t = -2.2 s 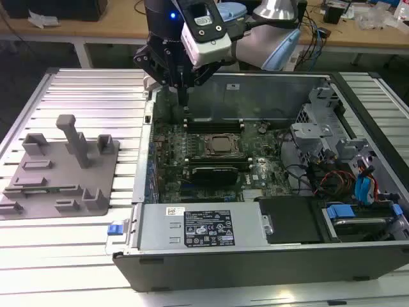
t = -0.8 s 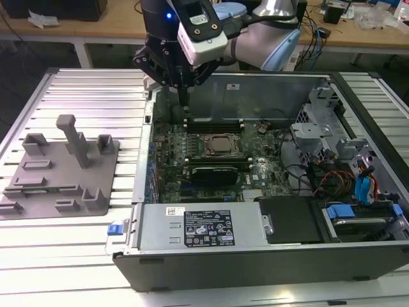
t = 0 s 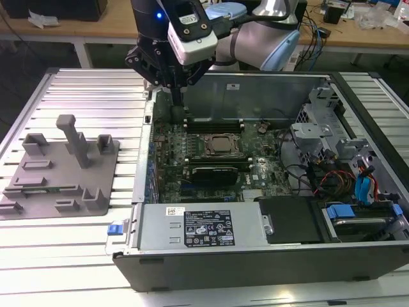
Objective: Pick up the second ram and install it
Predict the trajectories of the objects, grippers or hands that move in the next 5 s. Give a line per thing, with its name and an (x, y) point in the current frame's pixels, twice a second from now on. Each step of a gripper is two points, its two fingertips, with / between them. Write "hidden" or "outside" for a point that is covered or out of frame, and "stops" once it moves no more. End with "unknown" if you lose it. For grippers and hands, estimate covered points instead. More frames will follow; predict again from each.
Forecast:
gripper: (177, 113)/(177, 113) (174, 113)/(174, 113) (164, 114)/(164, 114) (156, 114)/(156, 114) (147, 114)/(147, 114) (138, 114)/(138, 114) (131, 114)/(131, 114) (123, 114)/(123, 114) (117, 115)/(117, 115) (107, 115)/(107, 115) (100, 115)/(100, 115)

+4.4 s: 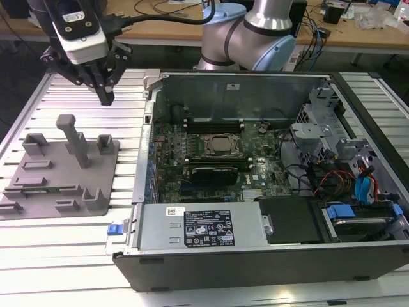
gripper: (110, 115)/(110, 115) (101, 115)/(101, 115) (93, 115)/(93, 115) (81, 117)/(81, 117) (68, 119)/(68, 119) (56, 120)/(56, 120) (42, 122)/(42, 122) (33, 124)/(33, 124) (26, 125)/(26, 125) (21, 126)/(21, 126) (14, 127)/(14, 127)

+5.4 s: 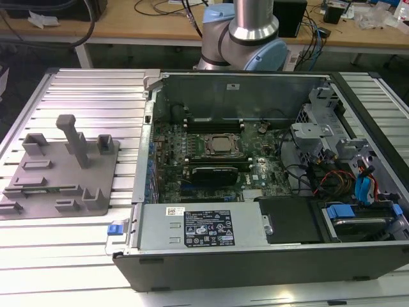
gripper: (11, 129)/(11, 129) (12, 134)/(12, 134) (14, 139)/(14, 139) (15, 147)/(15, 147) (18, 151)/(18, 151) (18, 152)/(18, 152) (19, 155)/(19, 155) stops

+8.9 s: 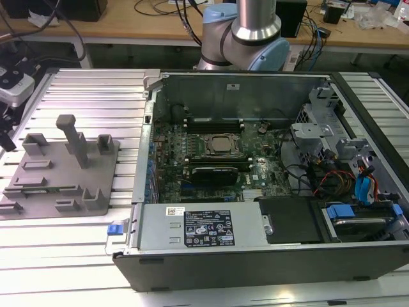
gripper: (19, 159)/(19, 159) (19, 160)/(19, 160) (20, 161)/(20, 161) (20, 162)/(20, 162) (20, 162)/(20, 162) (20, 163)/(20, 163) (22, 166)/(22, 166) (25, 169)/(25, 169) (29, 174)/(29, 174) (32, 178)/(32, 178) (34, 181)/(34, 181)

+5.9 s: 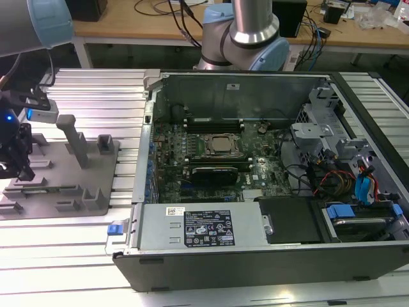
gripper: (35, 187)/(35, 187) (36, 189)/(36, 189) (36, 188)/(35, 190) (38, 185)/(35, 193) (39, 188)/(37, 196) (42, 191)/(40, 199) stops

